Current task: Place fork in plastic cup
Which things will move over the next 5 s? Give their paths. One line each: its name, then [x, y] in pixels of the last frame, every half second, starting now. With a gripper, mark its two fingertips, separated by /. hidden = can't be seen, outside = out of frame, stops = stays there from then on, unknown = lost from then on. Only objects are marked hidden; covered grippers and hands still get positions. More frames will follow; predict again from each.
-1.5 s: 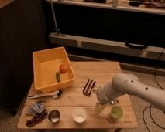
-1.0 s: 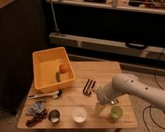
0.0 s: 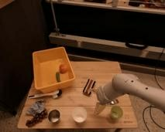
green plastic cup: [116, 113] [116, 113] [116, 113] [116, 113] [116, 113] [116, 113] [117, 113] [118, 112] [120, 112] [120, 113] [121, 113]
robot's right gripper: [94, 113]/[88, 92] [94, 113]/[88, 92] [94, 113]/[88, 92] [98, 108]/[92, 88] [102, 104]/[95, 85] [102, 106]/[95, 87] [107, 108]/[99, 90] [106, 108]/[98, 90] [105, 110]/[97, 93] [105, 111]/[98, 93] [106, 112]/[98, 95]

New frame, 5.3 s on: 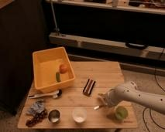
metal fork: [106, 105] [106, 105] [107, 105] [103, 105] [100, 104] stops
robot's right gripper: [106, 113]/[99, 95] [104, 111]/[100, 100] [103, 106]/[102, 104] [101, 107]/[99, 104] [99, 102]/[98, 99] [100, 96]/[99, 92] [102, 101]/[97, 89] [104, 108]/[96, 91] [105, 109]/[96, 92] [105, 111]/[96, 94] [104, 111]/[97, 96]

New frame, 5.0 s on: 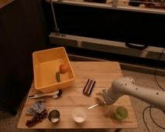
robot's right gripper: [104, 111]/[97, 96] [103, 110]/[97, 97] [104, 110]/[98, 98] [104, 110]/[98, 97] [103, 109]/[98, 97] [103, 108]/[99, 99] [103, 108]/[99, 99] [103, 108]/[99, 100] [102, 107]/[99, 101] [100, 104]/[100, 103] [100, 103]/[100, 102]

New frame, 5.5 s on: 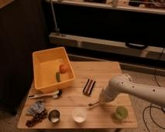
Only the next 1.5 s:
metal fork: [101, 101] [101, 100] [102, 98] [104, 98]
robot's right gripper: [100, 102]/[100, 101] [100, 100]/[100, 99] [101, 99]/[101, 98] [104, 98]/[103, 97]

